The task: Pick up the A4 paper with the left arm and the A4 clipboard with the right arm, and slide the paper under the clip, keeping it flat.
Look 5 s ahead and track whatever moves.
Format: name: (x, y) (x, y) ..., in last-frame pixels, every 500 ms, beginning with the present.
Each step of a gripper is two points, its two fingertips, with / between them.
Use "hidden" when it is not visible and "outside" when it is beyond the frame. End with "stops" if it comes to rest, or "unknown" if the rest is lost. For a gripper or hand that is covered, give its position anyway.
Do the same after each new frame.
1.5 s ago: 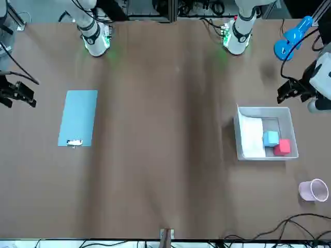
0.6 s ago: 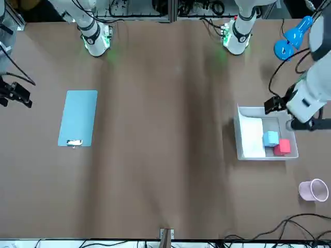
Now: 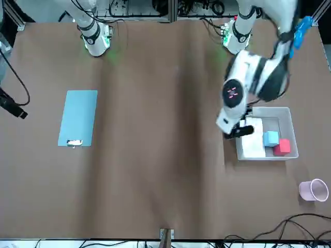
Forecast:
white paper sheet: (251, 135) (251, 135) (251, 135) (251, 135) (251, 135) (251, 134) (250, 133) (255, 131) (260, 127) stops
left gripper: (26, 116)/(19, 116) (35, 122)/(30, 132) (44, 128)/(42, 149) (60, 131)/(58, 151) (68, 135)/(67, 154) (72, 137)/(71, 155) (75, 138)/(73, 154) (76, 138)/(74, 154) (76, 139)/(74, 154) (77, 141)/(75, 152) (78, 144)/(76, 149)
right gripper: (234, 117)/(250, 114) (234, 121)/(250, 119) (234, 126)/(249, 124) (235, 127)/(250, 126) (238, 128)/(247, 127) (244, 127)/(249, 127) (252, 126)/(255, 126) (254, 122)/(257, 123) (255, 123)/(258, 125) (262, 126)/(264, 128) (267, 129)/(269, 130)

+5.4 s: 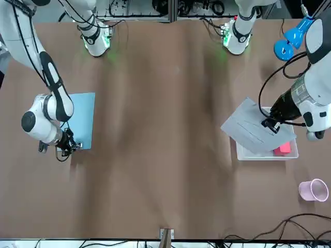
white paper sheet: (257, 127) (257, 126) (256, 125) (254, 124) (251, 125) (245, 126) (237, 127) (231, 129) (227, 135) (223, 136) (222, 136)
light blue clipboard: (77, 122) (73, 117) (73, 124) (80, 129) (110, 128) (131, 128) (150, 128) (166, 129) (169, 130) stops
left gripper: (79, 146)/(77, 149) (77, 144)/(76, 147) (79, 155)/(77, 158) (86, 163)/(85, 166) (117, 161)/(114, 164) (137, 160)/(134, 163) (154, 159)/(152, 163) (168, 158)/(167, 162) (169, 158)/(169, 162) (170, 157)/(170, 165) (169, 156)/(170, 169)
right gripper: (275, 130)/(277, 132) (275, 130)/(277, 132) (271, 129)/(274, 131) (268, 129)/(270, 130) (261, 130)/(263, 131) (259, 131)/(261, 133) (258, 133)/(259, 134) (256, 135)/(258, 136) (254, 140)/(255, 141) (249, 140)/(251, 141) (249, 140)/(251, 141)

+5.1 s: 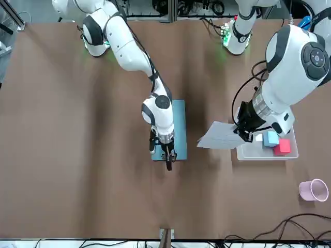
white paper sheet: (222, 136) (221, 136) (218, 137) (208, 139) (185, 122) (176, 113) (171, 120) (167, 122) (168, 118) (169, 114) (168, 121)
light blue clipboard: (169, 130) (167, 135) stops
left gripper: (169, 156)/(170, 170) (170, 160)/(157, 158) (161, 162)/(143, 162) (130, 162)/(109, 171) (83, 139)/(53, 150) (48, 115)/(24, 110) (32, 112)/(11, 106) (25, 108)/(3, 103) (29, 104)/(6, 102) (33, 100)/(8, 101) (34, 100)/(9, 100)
right gripper: (249, 140)/(251, 141) (249, 140)/(251, 141) (246, 140)/(247, 141) (227, 136)/(229, 137) (196, 121)/(198, 121) (181, 112)/(183, 112) (173, 112)/(175, 112) (168, 110)/(170, 110) (166, 103)/(168, 103) (165, 97)/(167, 97) (166, 103)/(167, 103)

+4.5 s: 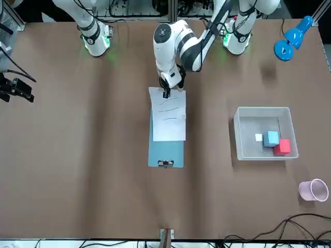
white paper sheet: (169, 114) (168, 121) (168, 127) (167, 133) (166, 136) (165, 137) (165, 136) (166, 132) stops
right gripper: (165, 97)/(167, 97) (166, 103)/(167, 103) (167, 110)/(168, 110) (168, 117)/(169, 117) (168, 121)/(169, 121) (168, 123)/(169, 123) (167, 125)/(168, 122) (166, 126)/(168, 116) (176, 124)/(178, 112) (193, 123)/(195, 111) (215, 118)/(222, 108)

